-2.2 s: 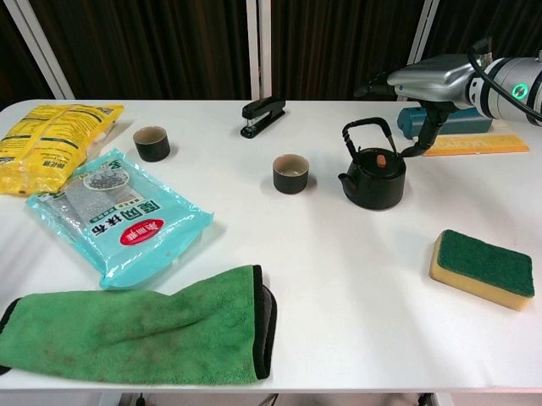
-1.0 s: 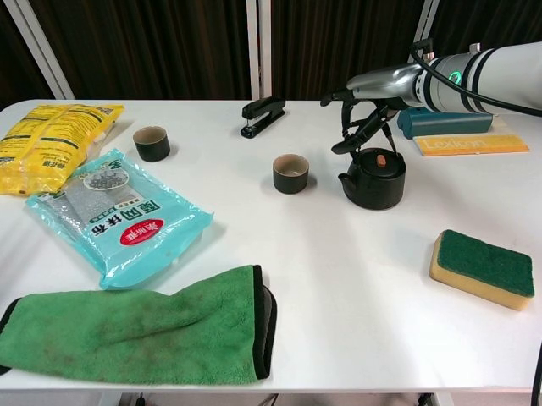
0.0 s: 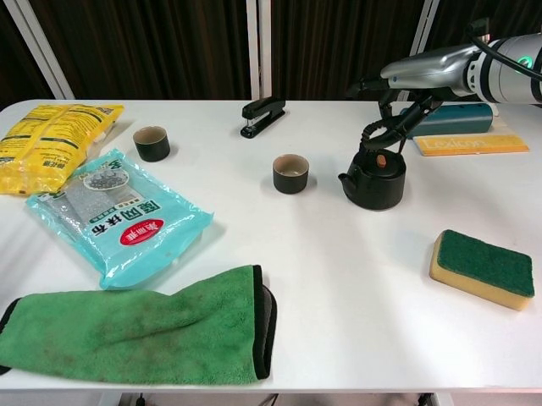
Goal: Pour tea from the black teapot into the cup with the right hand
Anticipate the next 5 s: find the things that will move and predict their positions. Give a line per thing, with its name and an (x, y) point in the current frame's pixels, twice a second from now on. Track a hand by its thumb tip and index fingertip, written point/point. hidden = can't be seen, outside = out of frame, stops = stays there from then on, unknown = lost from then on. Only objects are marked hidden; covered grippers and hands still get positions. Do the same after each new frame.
black teapot: (374, 168) (374, 168) (375, 168) (375, 168) (375, 168) (375, 168) (375, 168) (375, 168) (376, 169) (381, 172) (389, 163)
five-fingered robot hand: (366, 145)/(348, 94) (363, 152)/(343, 101) (356, 131)/(349, 109) (356, 135)/(366, 128) (354, 142)/(368, 134) (350, 147)/(366, 140) (350, 152)/(368, 143) (350, 157)/(371, 146) (353, 158)/(376, 147) (353, 151)/(381, 139) (353, 138)/(384, 124)

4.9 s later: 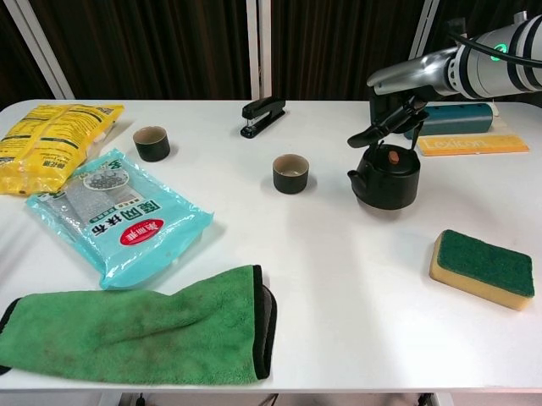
black teapot: (387, 166) (395, 150) (411, 147) (416, 143) (419, 135) (420, 127) (402, 122) (372, 116) (338, 125) (323, 128) (321, 127)
five-fingered robot hand: (351, 142)/(382, 129) (361, 120)/(390, 107) (368, 114)/(398, 102) (380, 113)/(401, 99) (390, 112)/(403, 97) (391, 110)/(402, 94) (374, 107)/(385, 92) (344, 104)/(354, 91) (311, 116)/(320, 100) (295, 122)/(302, 105) (292, 123)/(299, 106)

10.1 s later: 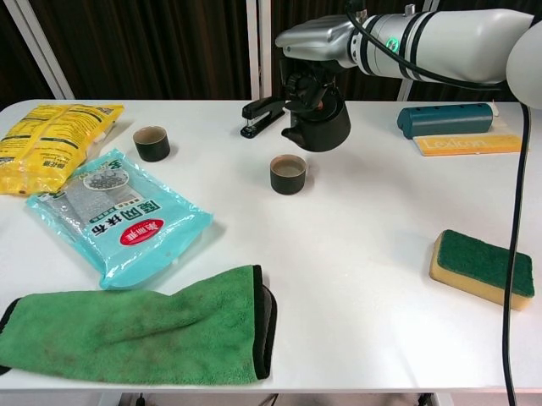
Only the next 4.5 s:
black teapot: (318, 113) (343, 109) (397, 137) (427, 163) (423, 170) (421, 171) stops
five-fingered robot hand: (287, 106)/(294, 89) (319, 92)/(331, 75) (376, 121)/(389, 103) (405, 150)/(417, 131) (403, 156)/(415, 138) (401, 160)/(413, 139) (399, 177)/(412, 141) (397, 175)/(409, 140) (397, 157)/(393, 103) outside

